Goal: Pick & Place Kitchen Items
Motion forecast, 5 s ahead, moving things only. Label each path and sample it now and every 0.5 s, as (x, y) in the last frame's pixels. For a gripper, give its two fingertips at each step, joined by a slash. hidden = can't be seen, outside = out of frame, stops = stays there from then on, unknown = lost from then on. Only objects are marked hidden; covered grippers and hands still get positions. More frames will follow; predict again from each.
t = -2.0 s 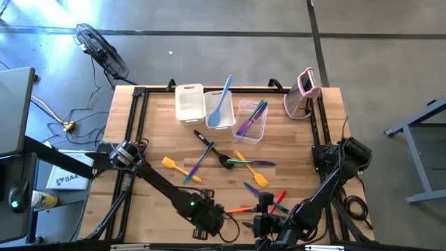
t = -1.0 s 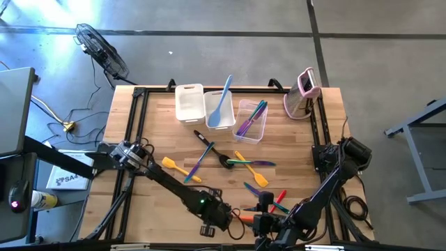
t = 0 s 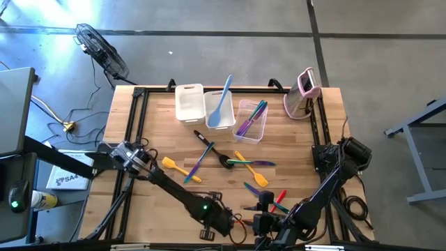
orange spatula: (231, 219) (223, 203) (198, 150) (168, 87) (165, 91) (184, 86) (185, 91) (188, 95) (197, 103) stops
robot's left gripper: (210, 216)/(210, 217) (199, 198)/(199, 198) (205, 171)/(205, 172) (165, 104)/(166, 104) (172, 108)/(172, 109) (192, 101)/(192, 101) (189, 106)/(190, 106) (189, 111)/(190, 112) (190, 114)/(192, 114) (192, 111)/(193, 112) (195, 140)/(194, 141)
robot's right gripper: (243, 220)/(245, 209) (243, 219)/(245, 209) (248, 221)/(250, 210) (248, 211)/(252, 201) (234, 188)/(238, 179) (227, 184)/(228, 175) (229, 180)/(230, 171) (228, 181)/(229, 172) (228, 181)/(230, 172) (230, 181)/(231, 171) (222, 181)/(221, 172)

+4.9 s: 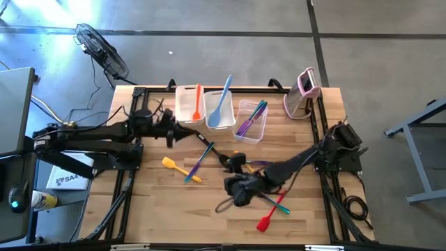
robot's left gripper: (195, 133)/(195, 134) (189, 149)/(188, 151) (186, 156)/(185, 159) (186, 156)/(186, 159) (187, 156)/(186, 159) (187, 156)/(186, 158) (185, 160)/(185, 162) (188, 159)/(190, 164) (195, 156)/(200, 162) (200, 156)/(207, 163) (199, 153)/(206, 160)
robot's right gripper: (225, 181)/(224, 172) (211, 178)/(210, 170) (207, 165)/(207, 157) (205, 164)/(204, 157) (204, 158)/(204, 151) (205, 157)/(204, 150) (206, 159)/(205, 152) (206, 175)/(205, 167) (229, 183)/(231, 175) (243, 192)/(246, 184) (246, 193)/(248, 184)

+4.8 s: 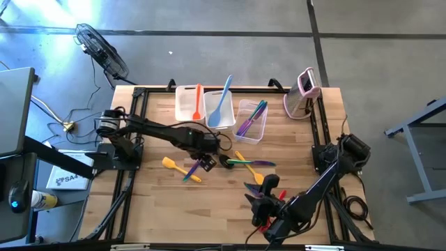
iridescent knife: (198, 162) (198, 162) (198, 161) (196, 160) (195, 165) (216, 155) (230, 145) (240, 147) (249, 152) (249, 156) (249, 158)
robot's left gripper: (199, 154)/(206, 161) (199, 153)/(206, 161) (198, 157)/(202, 162) (199, 160)/(199, 161) (200, 161)/(201, 162) (221, 155)/(222, 157) (240, 135)/(241, 137) (248, 142)/(249, 143) (250, 149)/(251, 150) (249, 154)/(250, 156) (249, 153)/(249, 155)
robot's right gripper: (246, 193)/(248, 184) (245, 192)/(248, 183) (246, 191)/(248, 183) (245, 191)/(248, 183) (246, 191)/(248, 183) (247, 189)/(251, 181) (265, 172)/(272, 162) (258, 162)/(265, 152) (251, 158)/(258, 149) (240, 167)/(245, 156) (241, 164)/(246, 153)

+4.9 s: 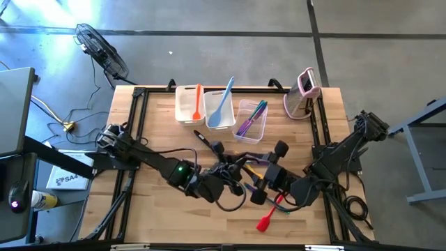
iridescent knife: (249, 158) (248, 158) (247, 159) (252, 151) (260, 137) (268, 123) (264, 119) (253, 120) stops
robot's left gripper: (249, 153)/(249, 155) (249, 153)/(249, 155) (248, 151)/(250, 157) (242, 148)/(245, 158) (228, 149)/(231, 158) (215, 145)/(217, 153) (207, 144)/(209, 151) (202, 156)/(205, 164) (204, 168)/(207, 177) (204, 175)/(206, 184) (204, 175)/(207, 184)
robot's right gripper: (241, 164)/(246, 153) (244, 159)/(244, 158) (244, 159)/(244, 159) (252, 162)/(252, 162) (269, 150)/(269, 150) (277, 121)/(277, 121) (258, 112)/(258, 112) (255, 114)/(255, 114) (251, 118)/(251, 118) (251, 116)/(252, 116) (252, 111)/(259, 107)

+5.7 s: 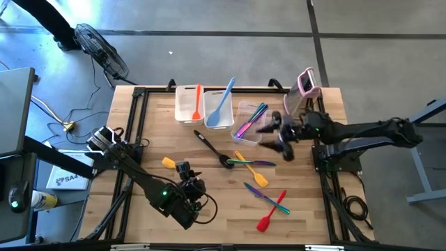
robot's left gripper: (202, 173)/(205, 181) (190, 181)/(189, 191) (170, 182)/(167, 191) (168, 171)/(165, 179) (170, 165)/(167, 172) (173, 163)/(170, 170) stops
robot's right gripper: (258, 143)/(255, 132) (266, 177)/(261, 165) (261, 178)/(256, 166) (259, 179)/(255, 167) (257, 175)/(254, 164) stops

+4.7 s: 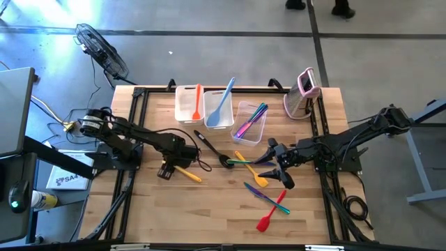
yellow spatula: (180, 169) (180, 166) (182, 165) (183, 165) (186, 137) (191, 100) (193, 100) stops
robot's left gripper: (172, 163)/(169, 170) (171, 164)/(169, 167) (173, 164)/(172, 167) (177, 166)/(176, 169) (195, 131)/(197, 134) (190, 98)/(193, 99) (193, 107)/(196, 108) (190, 110)/(196, 113) (188, 110)/(196, 114) (202, 128)/(204, 138) (209, 138)/(208, 148)
robot's right gripper: (258, 176)/(254, 164) (258, 176)/(254, 164) (258, 176)/(254, 164) (258, 177)/(254, 166) (266, 191)/(259, 179) (269, 197)/(262, 185) (263, 203)/(256, 191) stops

